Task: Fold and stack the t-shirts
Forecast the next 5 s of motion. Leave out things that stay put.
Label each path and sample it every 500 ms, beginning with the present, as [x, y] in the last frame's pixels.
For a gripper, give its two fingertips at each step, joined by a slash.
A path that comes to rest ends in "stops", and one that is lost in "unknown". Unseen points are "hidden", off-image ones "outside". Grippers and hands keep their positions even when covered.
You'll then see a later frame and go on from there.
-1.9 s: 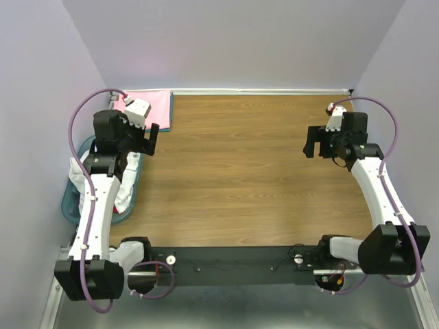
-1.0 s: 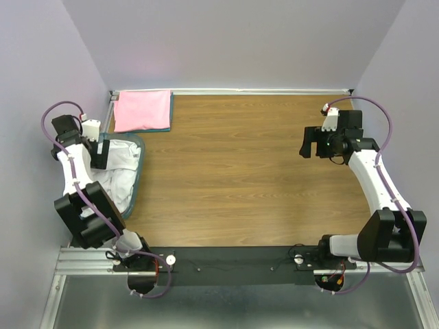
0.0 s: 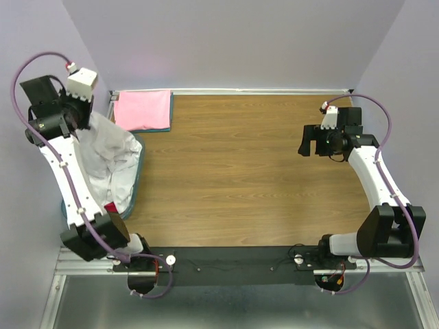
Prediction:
white t-shirt: [106, 163] [162, 125] [221, 103] [252, 151] [264, 171] [262, 173] [256, 177] [254, 179] stops
robot's left gripper: [89, 114]/[89, 114] [150, 44]/[150, 44] [197, 35]/[198, 35] [169, 122]/[184, 137] [221, 177]/[226, 195] [225, 190]/[227, 194] [196, 185]/[198, 191] [215, 115]/[224, 127] [220, 121]/[229, 131] [229, 130]/[229, 130] [206, 115]/[206, 115]
robot's right gripper: [300, 151]/[320, 150] [301, 150]/[321, 149] [304, 149]/[325, 148] [304, 156]/[324, 153] [311, 174]/[324, 171] [317, 182]/[322, 180] [315, 186]/[322, 183] [305, 141]/[314, 140] [296, 141]/[304, 142] [292, 145]/[292, 145] [290, 160]/[290, 160]

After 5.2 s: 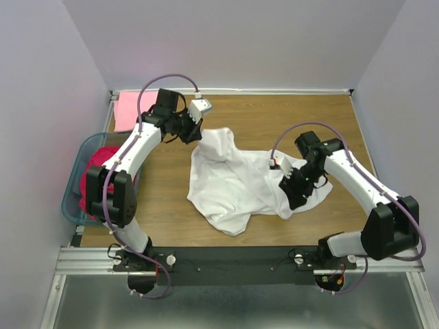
white t-shirt: [248, 183] [249, 185] [249, 185] [249, 185] [249, 185] [249, 185] [249, 185] [246, 185] [240, 185] [241, 189] [241, 189]
robot's left gripper: [201, 137]/[201, 137] [195, 144]/[195, 144] [195, 145]/[195, 145] [192, 144]/[192, 144] [192, 145]/[192, 145] [191, 146]/[191, 146] [191, 146]/[191, 146] [188, 146]/[188, 146] [181, 141]/[181, 141] [174, 180]/[175, 192] [175, 166]/[179, 174]
robot's right gripper: [291, 208]/[294, 199] [287, 181]/[291, 177] [286, 188]/[292, 185] [290, 187]/[290, 187] [284, 186]/[294, 173] [282, 192]/[285, 183] [286, 195]/[289, 188] [292, 188]/[292, 188] [303, 176]/[303, 176] [304, 184]/[304, 184] [304, 185]/[304, 185]

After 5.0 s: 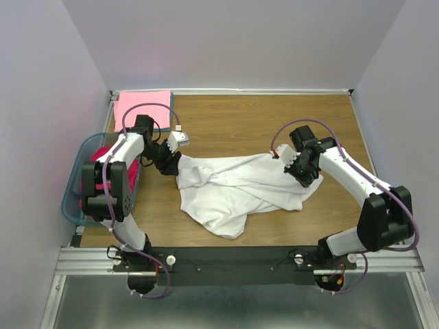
robot's left gripper: [175, 166]/[179, 174] [176, 169]/[180, 172] [178, 164]/[185, 168] [180, 166]/[186, 169] [179, 164]/[185, 167] [178, 161]/[186, 164] [179, 159]/[185, 162] [179, 165]/[184, 167] [179, 167]/[184, 169] [183, 170]/[187, 172] [178, 157]/[178, 157]

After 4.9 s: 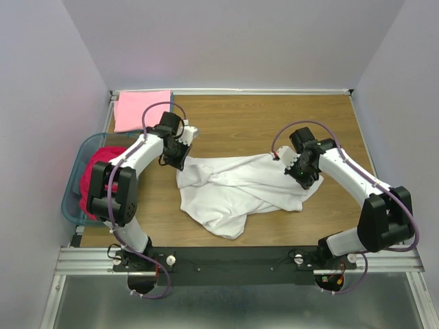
white t-shirt: [241, 189] [232, 164] [243, 113] [250, 88] [255, 125] [248, 183] [241, 196] [239, 183] [238, 175] stops
robot's left gripper: [182, 168]/[182, 168] [173, 95]/[173, 95] [162, 44]/[162, 44] [138, 35]/[138, 35] [65, 87]/[65, 87] [156, 94]/[156, 94] [185, 121]/[185, 121] [195, 89]/[195, 89] [183, 97]/[192, 105] [178, 159]/[183, 167] [183, 160]/[187, 168]
robot's right gripper: [304, 187]/[304, 187] [318, 134]/[318, 134] [338, 76]/[338, 76] [376, 50]/[376, 50] outside [337, 106]/[337, 106] [308, 138]/[308, 138] [305, 133]/[305, 133] [304, 131]/[318, 120] [305, 180]/[313, 173] [312, 199]/[317, 196]

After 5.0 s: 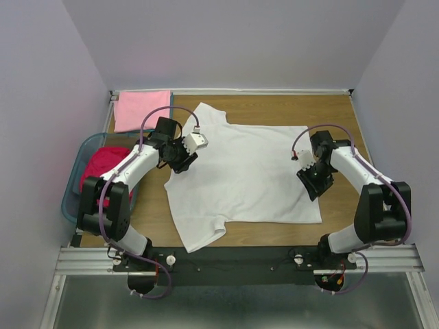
robot's left gripper: [183, 160]/[187, 168] [189, 148]/[194, 155] [192, 150]/[198, 155] [193, 148]/[198, 153] stops
robot's right gripper: [312, 199]/[317, 196] [314, 204]/[318, 203] [312, 197]/[315, 196] [316, 188]/[320, 187] [319, 198]/[322, 198] [321, 204]/[326, 204] [318, 203]/[321, 202] [319, 203]/[322, 203] [320, 205]/[323, 205] [323, 202]/[323, 202] [325, 205]/[325, 205]

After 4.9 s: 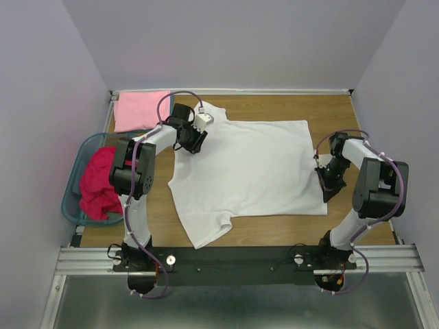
robot's left gripper: [194, 146]/[199, 151] [194, 146]/[199, 150] [191, 137]/[196, 142] [184, 175]/[189, 179] [190, 133]/[197, 142] [198, 85]/[211, 94] [193, 95]/[207, 100] [193, 107]/[205, 109] [201, 111]/[206, 111] stops
robot's right gripper: [325, 201]/[325, 201] [325, 209]/[326, 208] [317, 174]/[324, 173] [308, 190]/[314, 189] [310, 156]/[319, 155] [305, 122]/[315, 122] [301, 125]/[312, 126] [301, 124]/[311, 125] [300, 124]/[311, 125] [301, 123]/[308, 124] [305, 123]/[309, 124]

